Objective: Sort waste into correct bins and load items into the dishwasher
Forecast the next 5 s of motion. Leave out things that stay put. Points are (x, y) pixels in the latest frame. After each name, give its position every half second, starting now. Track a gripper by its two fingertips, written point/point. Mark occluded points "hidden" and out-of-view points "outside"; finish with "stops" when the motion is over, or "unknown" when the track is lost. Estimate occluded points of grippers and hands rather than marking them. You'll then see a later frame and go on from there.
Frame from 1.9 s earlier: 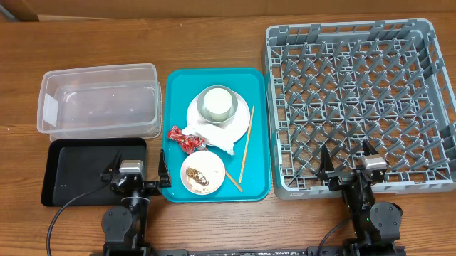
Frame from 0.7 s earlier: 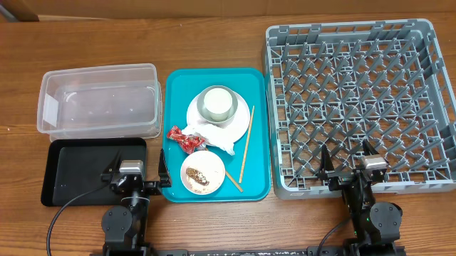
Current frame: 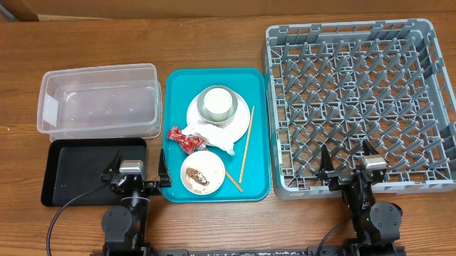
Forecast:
robot's left gripper: (122, 151)/(161, 150) (122, 151)/(161, 150) (122, 150)/(161, 150) (133, 154)/(172, 160) (148, 127)/(185, 131) (174, 116)/(175, 116) (164, 139)/(186, 130) (172, 148)/(189, 136) (182, 148)/(198, 139) (187, 141)/(201, 141) (190, 142)/(205, 145)

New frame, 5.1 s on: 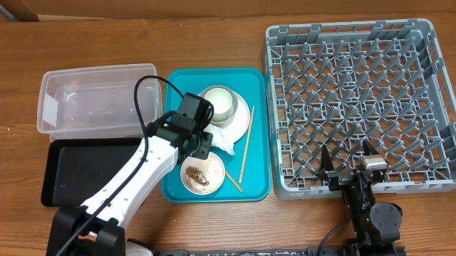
red snack wrapper: hidden hidden hidden hidden hidden (188, 87) hidden (95, 105) (97, 107) stops
robot's left gripper: (189, 141)/(203, 145) (191, 140)/(201, 143) (189, 145)/(200, 148) (190, 143)/(201, 146) (194, 146)/(194, 146) (192, 103)/(192, 103) (132, 87)/(132, 87) (106, 106)/(107, 106) (101, 103)/(121, 100) (174, 109)/(183, 107) (200, 136)/(216, 132)

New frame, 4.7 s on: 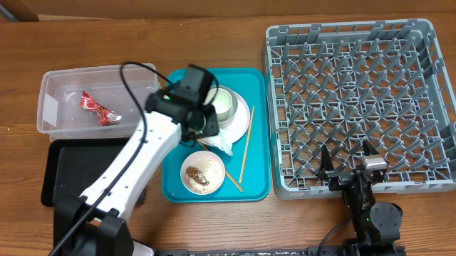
crumpled white napkin: (209, 137) (209, 137) (209, 139) (206, 128) (162, 106) (133, 103) (121, 109) (117, 109) stops
robot's left gripper: (196, 129)/(211, 126) (201, 141)/(216, 136) (207, 140)/(208, 140) (201, 131)/(201, 131) (151, 99)/(151, 99) (114, 98)/(114, 97) (110, 101)/(134, 89) (172, 126)/(192, 125) (219, 168)/(233, 172) (218, 177)/(231, 179) (221, 174)/(227, 175)

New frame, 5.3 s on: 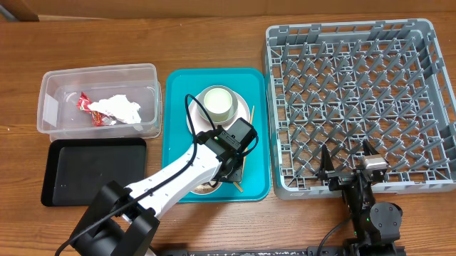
small pink bowl: (202, 172) (201, 170) (194, 162) (169, 148) (135, 143) (113, 143) (102, 144) (90, 145) (94, 146) (103, 144) (109, 142)
rice with brown food scrap: (201, 176) (200, 173) hidden (165, 151) (134, 148) (114, 154) (104, 167) (94, 179) stops
robot's left gripper: (220, 172)/(226, 173) (223, 172)/(225, 172) (218, 169)/(219, 170) (189, 144)/(189, 144) (140, 134)/(140, 134) (119, 134)/(119, 134) (87, 144)/(87, 144) (82, 144)/(82, 144) (86, 145)/(86, 145) (95, 143)/(95, 143) (104, 140)/(104, 140)

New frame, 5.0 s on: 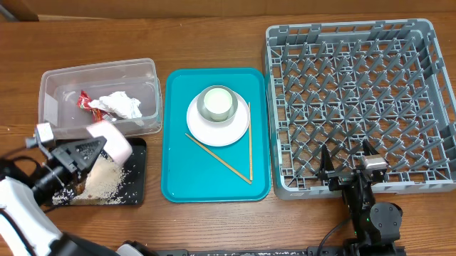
small pink bowl: (110, 142) (146, 148) (170, 156) (184, 166) stops
white cup: (217, 102) (217, 102) (217, 102) (217, 102) (217, 102) (217, 102) (217, 102) (217, 102) (219, 104) (219, 97) (232, 83)
robot's left gripper: (105, 138)/(105, 138) (155, 140)/(155, 140) (197, 157)/(197, 157) (209, 169)/(209, 169) (201, 166)/(205, 166) (195, 164)/(203, 164) (194, 113)/(213, 110) (199, 108)/(213, 105) (207, 106)/(208, 106) (206, 102)/(206, 102) (217, 76)/(217, 76)
robot's right gripper: (325, 147)/(364, 142) (325, 147)/(364, 142) (325, 147)/(364, 142) (325, 147)/(364, 142) (325, 147)/(364, 142) (325, 147)/(364, 142) (325, 147)/(364, 142) (325, 147)/(364, 142) (325, 147)/(364, 142) (326, 147)/(366, 142) (307, 155)/(344, 137)

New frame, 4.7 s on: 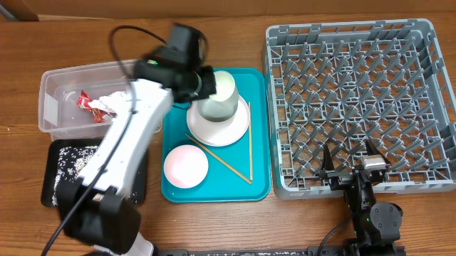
white cup: (219, 86) (240, 81) (251, 91) (262, 101) (267, 107) (266, 105) (265, 102) (271, 93) (309, 73) (313, 62) (312, 65)
robot's left gripper: (208, 87)/(208, 87) (223, 76)/(223, 76) (236, 81)/(236, 81) (251, 91)/(251, 91) (256, 94)/(256, 94) (256, 92)/(256, 92) (256, 91)/(256, 93) (237, 84)/(243, 87) (205, 88)/(223, 90) (196, 88)/(229, 91) (196, 88)/(229, 91)
robot's right gripper: (326, 147)/(366, 142) (307, 161)/(341, 139) (296, 142)/(320, 119) (283, 135)/(292, 110) (280, 125)/(284, 107) (271, 127)/(275, 110) (270, 121)/(274, 106) (271, 108)/(281, 98) (307, 84)/(329, 84) (306, 69)/(328, 72) (305, 79)/(326, 81)

